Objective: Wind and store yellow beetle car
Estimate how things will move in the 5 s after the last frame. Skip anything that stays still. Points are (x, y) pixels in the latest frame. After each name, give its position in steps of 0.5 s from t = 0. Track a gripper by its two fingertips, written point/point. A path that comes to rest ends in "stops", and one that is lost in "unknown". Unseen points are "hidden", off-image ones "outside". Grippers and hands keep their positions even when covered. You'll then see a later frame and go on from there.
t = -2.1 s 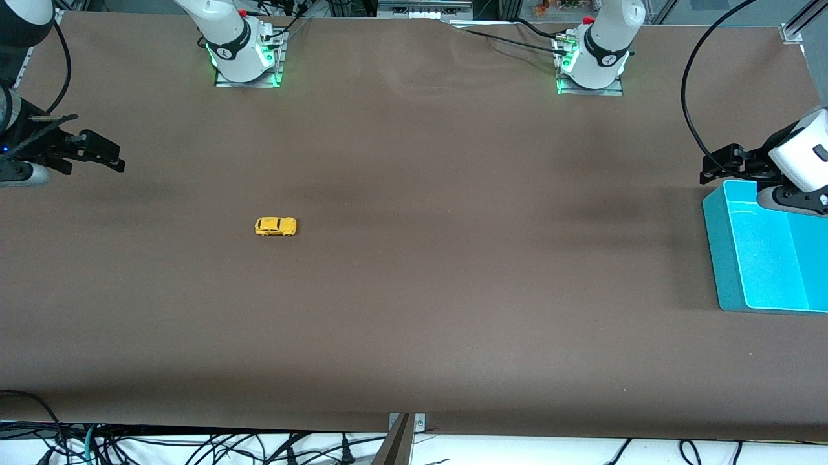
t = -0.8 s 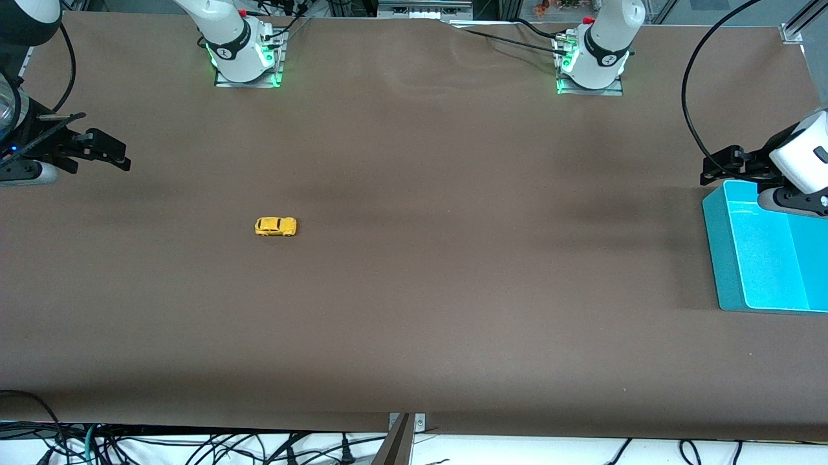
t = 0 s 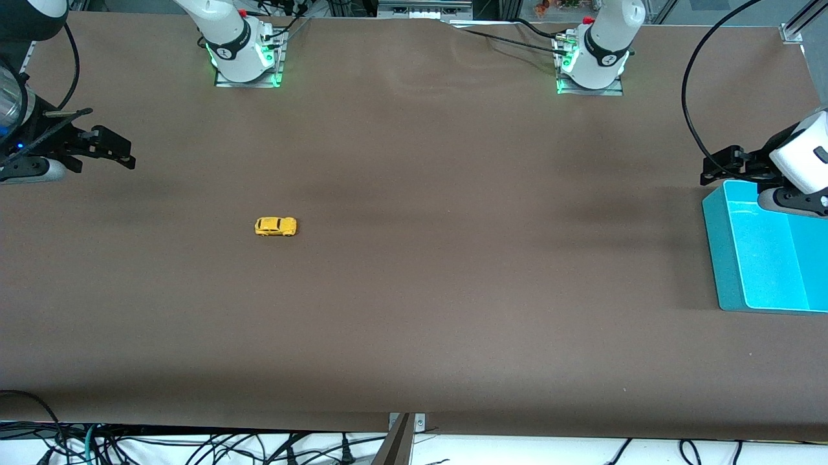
yellow beetle toy car: (276, 226) (276, 226) (276, 226) (276, 226) (276, 226) (276, 226) (276, 226) (276, 226) (276, 226) (270, 224) (251, 225)
robot's left gripper: (704, 179)/(756, 187) (705, 180)/(757, 188) (705, 180)/(757, 188) (705, 180)/(757, 189) (705, 181)/(757, 189) (705, 181)/(757, 189) (705, 181)/(757, 189) (705, 181)/(757, 189) (707, 181)/(759, 189) (706, 184)/(756, 192) (702, 196)/(750, 203)
robot's right gripper: (83, 168)/(131, 165) (83, 168)/(131, 164) (109, 163)/(156, 158) (199, 164)/(239, 145) (231, 199)/(254, 168) (258, 221)/(266, 189) (270, 234)/(276, 203) (273, 235)/(278, 205) (271, 235)/(274, 211) (273, 231)/(274, 217) (246, 233)/(248, 218)

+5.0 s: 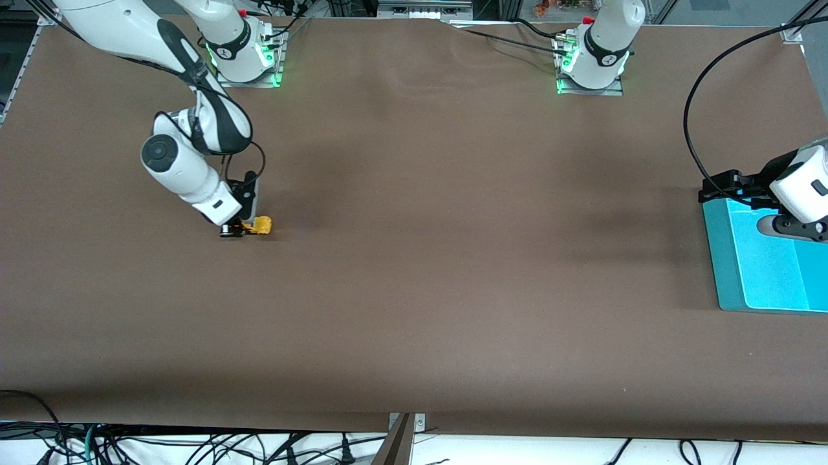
yellow beetle toy car: (251, 225) (226, 221) (202, 218) (258, 226) (343, 238) (433, 251) (522, 265) (552, 269) stops
robot's left gripper: (702, 196)/(750, 203) (701, 203)/(749, 210) (693, 210)/(740, 217) (683, 223)/(728, 230) (670, 222)/(714, 234) (659, 226)/(696, 250) (653, 230)/(674, 265) (617, 238)/(626, 275) (561, 244)/(561, 279) (545, 246)/(544, 279) (558, 248)/(556, 281)
robot's right gripper: (246, 233)/(248, 218) (203, 233)/(205, 218) (191, 232)/(193, 217) (171, 229)/(178, 197) (162, 239)/(170, 203) (172, 241)/(192, 204) (159, 224)/(194, 192) (141, 180)/(187, 163) (131, 155)/(177, 150) (59, 159)/(108, 162) (60, 168)/(109, 171)

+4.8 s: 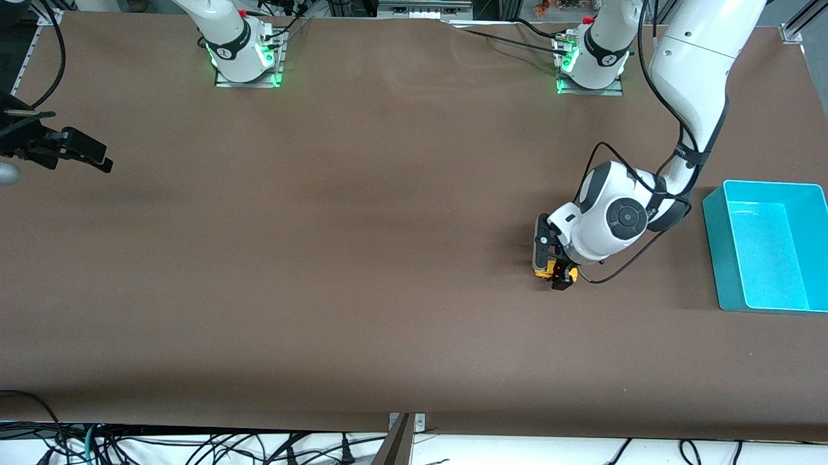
yellow beetle toy car: (556, 270) (556, 270) (556, 269) (555, 268) (581, 262) (679, 247) (759, 231) (775, 234) (767, 240) (763, 242) (758, 245)
robot's left gripper: (552, 246)/(551, 279) (561, 249)/(560, 282) (557, 251)/(557, 280) (554, 259)/(554, 275) (574, 256)/(575, 273) (677, 237)/(679, 256) (773, 219)/(776, 238) (779, 227)/(780, 244) (769, 233)/(772, 249) (753, 237)/(756, 255) (771, 216)/(779, 251)

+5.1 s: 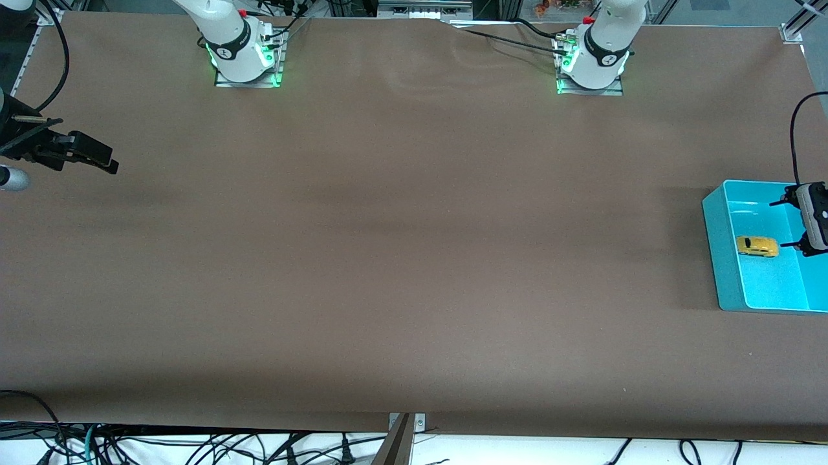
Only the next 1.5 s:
robot's left gripper: (772, 207)/(783, 244) (727, 189)/(758, 227) (691, 200)/(741, 203) (713, 173)/(767, 174)

